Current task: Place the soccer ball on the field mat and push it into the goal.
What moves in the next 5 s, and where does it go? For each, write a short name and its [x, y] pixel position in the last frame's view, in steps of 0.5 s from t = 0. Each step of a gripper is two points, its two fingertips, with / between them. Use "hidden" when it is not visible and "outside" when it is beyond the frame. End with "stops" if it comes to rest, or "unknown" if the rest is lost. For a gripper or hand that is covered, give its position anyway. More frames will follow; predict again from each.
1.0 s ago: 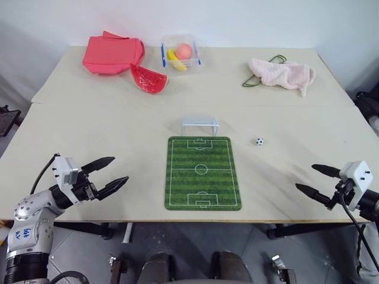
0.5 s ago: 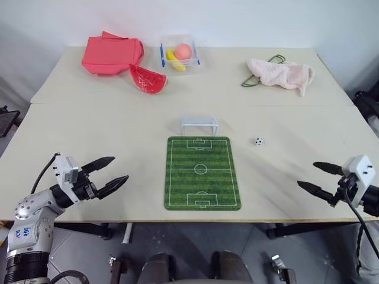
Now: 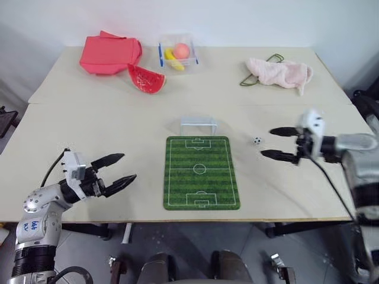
small soccer ball: [258, 141] [258, 140] [256, 141] [236, 160] [209, 190] [198, 196] [199, 197] [199, 198] [199, 198] [198, 189] [196, 156]
left gripper: [125, 154]/[137, 175] [134, 157]/[145, 180] [134, 160]/[144, 183] [146, 164]/[152, 191] [139, 163]/[147, 190] [131, 167]/[141, 192] [130, 163]/[140, 188] [130, 161]/[140, 186] [127, 166]/[137, 191] [126, 166]/[136, 192] [122, 159]/[134, 183]
right gripper: [269, 131]/[260, 152] [255, 134]/[246, 152] [252, 138]/[248, 145] [230, 156]/[231, 165] [202, 185]/[205, 196] [192, 192]/[194, 202] [192, 193]/[194, 204] [189, 191]/[194, 208] [192, 207]/[195, 213] [190, 200]/[192, 202] [214, 162]/[214, 169]

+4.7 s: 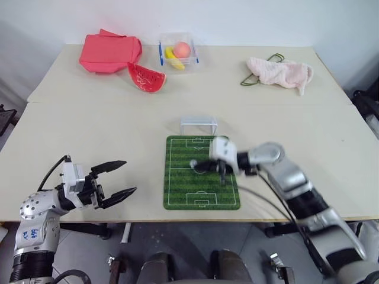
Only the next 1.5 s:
small soccer ball: [194, 164] [198, 151] [201, 139] [205, 131]
left gripper: [127, 162]/[137, 188] [119, 157]/[131, 180] [112, 152]/[126, 172] [105, 150]/[121, 167]
right gripper: [194, 166]/[195, 169] [227, 159]/[226, 169] [261, 151]/[258, 170] [283, 150]/[278, 173]

